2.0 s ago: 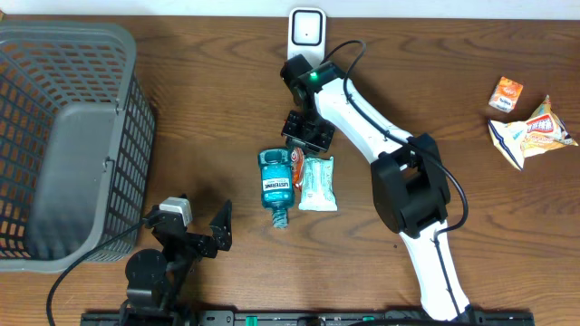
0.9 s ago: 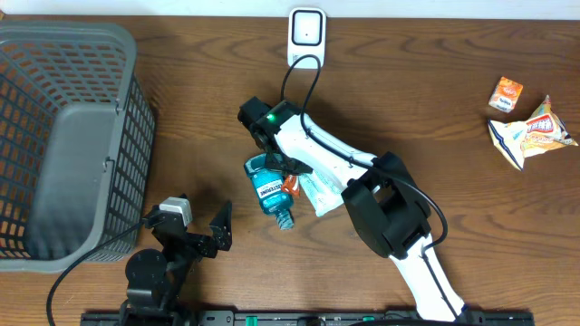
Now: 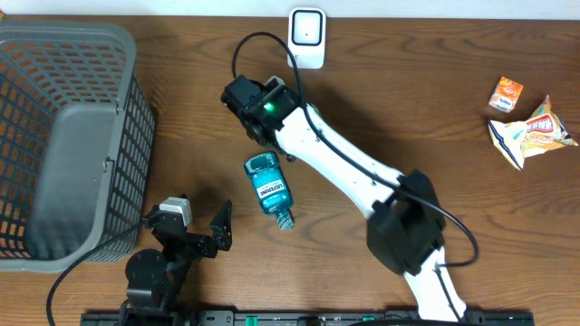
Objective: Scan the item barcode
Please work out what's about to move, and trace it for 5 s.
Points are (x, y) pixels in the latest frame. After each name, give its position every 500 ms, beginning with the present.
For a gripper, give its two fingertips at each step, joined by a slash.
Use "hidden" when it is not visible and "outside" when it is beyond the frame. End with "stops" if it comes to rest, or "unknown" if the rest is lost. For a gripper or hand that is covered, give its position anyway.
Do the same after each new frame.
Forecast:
red snack bar: hidden hidden (288, 117) (335, 181) (394, 262) (370, 273) (332, 236) (297, 152) (301, 34) (304, 31) (305, 36)
pale mint wipes packet: (292, 101) (283, 101) hidden hidden (276, 141) stops
robot's right gripper: (305, 121)/(305, 121) (308, 119)/(308, 119) (291, 114)/(291, 114) (327, 175)/(327, 175) (386, 306)/(386, 306) (351, 267)/(351, 267) (322, 211)/(322, 211) (309, 121)/(309, 121) (299, 41)/(299, 41) (295, 30)/(295, 30) (296, 40)/(296, 40)

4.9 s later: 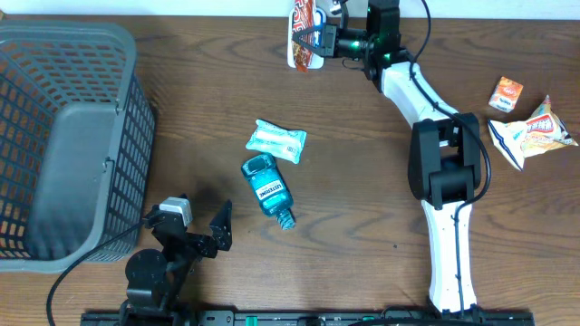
red snack bar: (303, 34) (312, 41) (402, 76) (481, 95) stops
pale mint wipes packet: (276, 141) (276, 141) (276, 141) (276, 141) (276, 141) (276, 141) (276, 141) (278, 147) (293, 140) (324, 119) (338, 142)
robot's right gripper: (295, 37)/(295, 37) (307, 51)/(307, 51) (401, 84)/(401, 84) (498, 100)/(514, 105) (448, 66)/(483, 82) (318, 94)/(352, 93) (278, 121)/(304, 107) (264, 143)/(281, 132) (293, 151)/(293, 151) (332, 120)/(332, 120) (357, 129)/(357, 129)

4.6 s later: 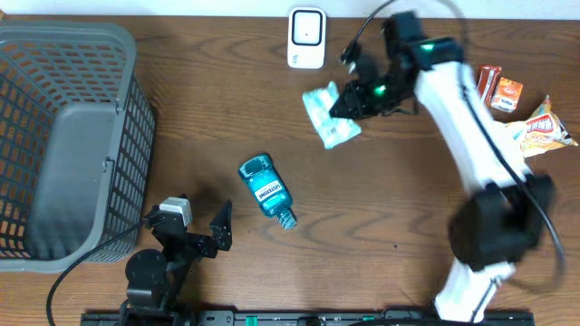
pale mint wipes packet: (331, 115) (340, 149) (349, 182) (358, 190) (337, 139) (307, 101) (308, 79) (310, 28) (307, 24) (302, 13) (315, 19)
robot's right gripper: (334, 111)/(334, 111) (355, 134)/(355, 134) (356, 179)/(356, 179) (364, 190)/(364, 190) (343, 137)/(343, 137) (318, 102)/(318, 102) (315, 76)/(315, 76) (315, 21)/(315, 21) (309, 24)/(309, 24) (303, 14)/(303, 14) (322, 17)/(322, 17)

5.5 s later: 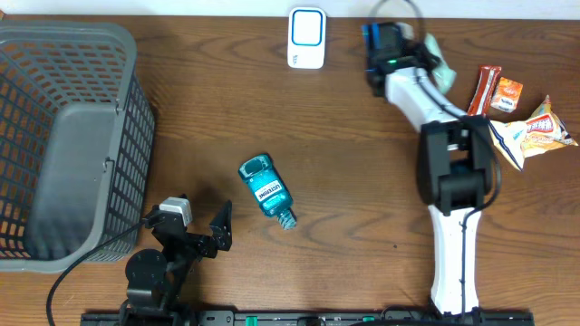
teal Listerine mouthwash bottle: (266, 188) (266, 188) (266, 188) (266, 188) (266, 188) (266, 188) (266, 188) (266, 188) (286, 183) (331, 160) (338, 160)
red snack bar: (482, 94) (520, 109) (553, 125) (559, 128) stops
pale mint wipes packet: (438, 64) (497, 86) (540, 120) hidden (546, 131) stops
small orange tissue pack: (506, 94) (545, 105) (574, 119) (578, 122) stops
yellow and white snack bag: (531, 135) (547, 149) (560, 162) (564, 167) stops
robot's right gripper: (442, 65)/(442, 65) (506, 103)/(506, 103) (536, 127)/(570, 132) (471, 61)/(515, 76) (308, 112)/(345, 110) (250, 192)/(283, 172) (248, 195)/(282, 172) (253, 203)/(282, 184) (278, 189)/(297, 179) (331, 161)/(356, 156) (334, 156)/(355, 150)

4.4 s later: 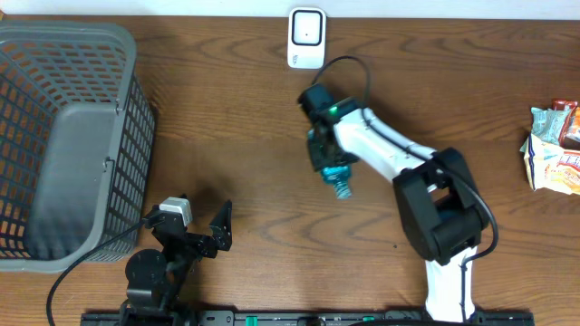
teal Listerine mouthwash bottle: (330, 160) (337, 160) (343, 160) (343, 161) (338, 161) (333, 162) (336, 161) (342, 160) (342, 165) (344, 175) (342, 166)
robot's right gripper: (323, 162)/(344, 158) (330, 159)/(359, 150) (344, 157)/(356, 154) (342, 158)/(350, 155) (319, 160)/(335, 155) (321, 162)/(331, 158) (332, 159)/(342, 155) (329, 159)/(345, 152) (334, 171)/(354, 163) (341, 177)/(350, 173) (334, 165)/(351, 159)

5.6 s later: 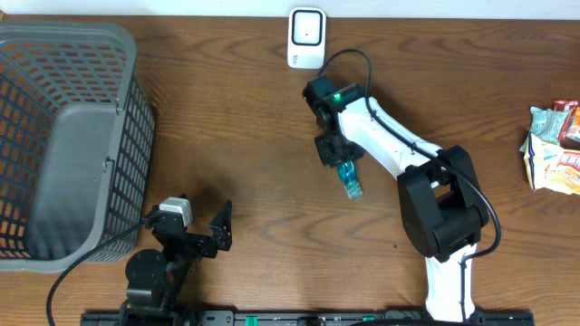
teal Listerine mouthwash bottle: (342, 161) (347, 162) (333, 160) (332, 161) (329, 163) (326, 165) (307, 175) (301, 171) (304, 156) stops
robot's right gripper: (337, 161)/(348, 158) (341, 172)/(361, 166) (329, 172)/(340, 169) (328, 176)/(343, 172) (329, 178)/(339, 176) (319, 183)/(330, 180) (302, 199)/(307, 196) (295, 190)/(299, 186) (306, 159)/(315, 154) (303, 177)/(320, 168) (308, 179)/(315, 175)

